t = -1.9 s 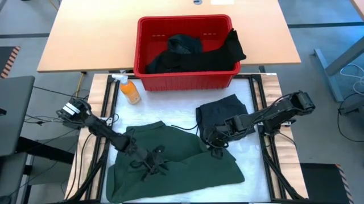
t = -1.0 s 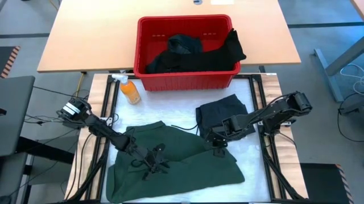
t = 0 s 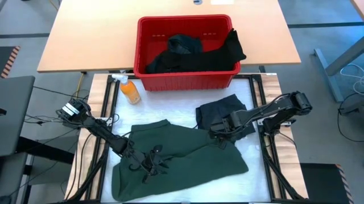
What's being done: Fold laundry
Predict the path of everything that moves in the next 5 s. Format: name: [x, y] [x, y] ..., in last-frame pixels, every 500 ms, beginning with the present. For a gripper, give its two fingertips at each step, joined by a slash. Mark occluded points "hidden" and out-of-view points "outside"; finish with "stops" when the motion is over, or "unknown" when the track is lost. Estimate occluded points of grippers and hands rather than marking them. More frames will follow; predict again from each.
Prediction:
dark green shirt: [175, 160] [180, 155] [181, 154] [180, 154] [180, 155] [180, 155] [176, 159] stops
left gripper: [169, 168]/[167, 173] [169, 164]/[167, 170] [168, 161]/[166, 167] [165, 159]/[163, 165] [162, 158]/[160, 163] [160, 158]/[159, 162] [158, 160]/[156, 164] [154, 159]/[152, 163] stops
right gripper: [214, 140]/[217, 142] [217, 136]/[219, 137] [215, 133]/[218, 137] [219, 143]/[222, 148] [225, 155]/[228, 161] [225, 154]/[226, 163] [221, 171]/[224, 178] [211, 150]/[214, 163] [210, 151]/[215, 162] [211, 154]/[216, 162] [212, 156]/[216, 164]

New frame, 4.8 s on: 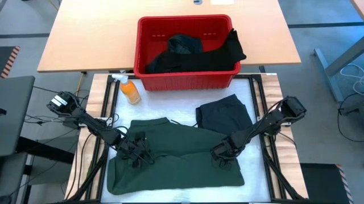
left gripper: [154, 159]/[152, 163] [154, 159]/[152, 163] [154, 159]/[152, 163] [154, 157]/[152, 161] [156, 151]/[154, 159] [162, 150]/[158, 159] [164, 155]/[161, 161] [164, 156]/[161, 162] [163, 147]/[158, 155] [161, 133]/[153, 143] [159, 118]/[148, 131]
right gripper: [212, 155]/[216, 163] [212, 156]/[216, 164] [213, 159]/[217, 165] [215, 160]/[218, 164] [215, 157]/[218, 163] [216, 154]/[218, 165] [218, 161]/[219, 176] [222, 164]/[222, 182] [223, 155]/[224, 172] [220, 141]/[223, 156] [218, 128]/[221, 141]

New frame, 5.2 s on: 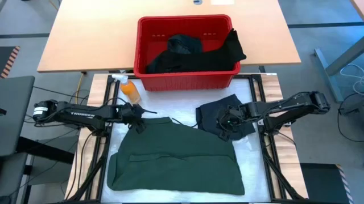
dark green shirt: [175, 159] [175, 159] [175, 159] [174, 159] [172, 154] [171, 153] [171, 153] [171, 154] [171, 155] [171, 156] [173, 163]
left gripper: [158, 113]/[146, 126] [162, 114]/[149, 127] [159, 117]/[146, 130] [154, 117]/[142, 128] [146, 113]/[141, 118] [144, 115]/[141, 117] [142, 119]/[140, 121] [140, 122]/[138, 124] [139, 124]/[137, 125] [138, 126]/[136, 128] [134, 140]/[132, 141]
right gripper: [217, 122]/[221, 134] [201, 126]/[207, 133] [192, 127]/[199, 134] [191, 126]/[197, 133] [195, 125]/[201, 131] [211, 131]/[217, 138] [220, 141]/[225, 150] [223, 149]/[226, 158] [225, 142]/[227, 148] [224, 147]/[226, 151] [224, 158]/[226, 161]

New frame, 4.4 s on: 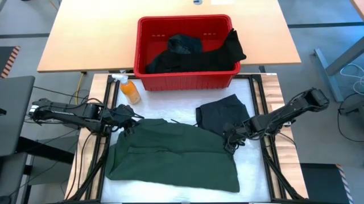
dark green shirt: [171, 155] [173, 162] [174, 169] stops
left gripper: [139, 124]/[137, 125] [135, 137]/[133, 138] [130, 150]/[128, 151] [133, 155]/[130, 157] [135, 160]/[133, 162] [133, 163]/[131, 164] stops
right gripper: [224, 145]/[226, 148] [224, 156]/[226, 159] [224, 166]/[225, 169] [212, 163]/[215, 169] [200, 160]/[205, 168] [206, 166]/[206, 178] [209, 168]/[209, 180] [211, 167]/[213, 177] [213, 168]/[215, 176] [215, 172]/[217, 178] [216, 173]/[217, 179]

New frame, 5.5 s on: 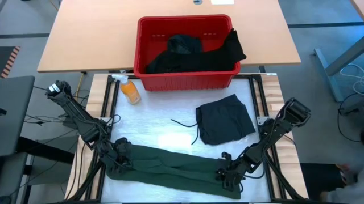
dark green shirt: [174, 170] [174, 170] [174, 170] [174, 170] [173, 170] [173, 171] [175, 169] [179, 163] stops
left gripper: [132, 164]/[130, 166] [133, 163]/[131, 165] [133, 161]/[131, 162] [132, 154]/[129, 155] [131, 150]/[127, 156] [132, 153]/[122, 166] [134, 156]/[122, 170] [135, 151]/[124, 167] [147, 160]/[141, 169] [155, 160]/[150, 170] [163, 161]/[159, 171]
right gripper: [216, 172]/[217, 178] [220, 173]/[221, 178] [224, 173]/[226, 176] [228, 167]/[230, 170] [230, 165]/[231, 173] [229, 171]/[228, 189] [233, 167]/[227, 187] [239, 155]/[229, 171] [238, 158]/[234, 177] [235, 160]/[234, 173] [233, 163]/[234, 169]

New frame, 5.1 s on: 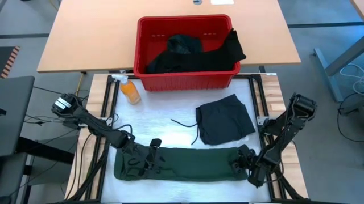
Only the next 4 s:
dark green shirt: [181, 164] [190, 162] [198, 161] [197, 161] [190, 162] [185, 163] [180, 164] [175, 164] [176, 164]
left gripper: [165, 161]/[160, 171] [179, 162]/[175, 173] [192, 164]/[189, 175] [203, 170]/[199, 175] [175, 150]/[171, 158] [164, 147]/[157, 155] [160, 149]/[149, 157] [156, 151]/[141, 159] [161, 171]/[149, 178]
right gripper: [232, 163]/[234, 168] [236, 152]/[238, 157] [240, 141]/[242, 146] [224, 138]/[226, 142] [197, 144]/[200, 148] [192, 149]/[194, 155] [192, 154]/[194, 161] [192, 158]/[195, 168] [205, 160]/[209, 168]

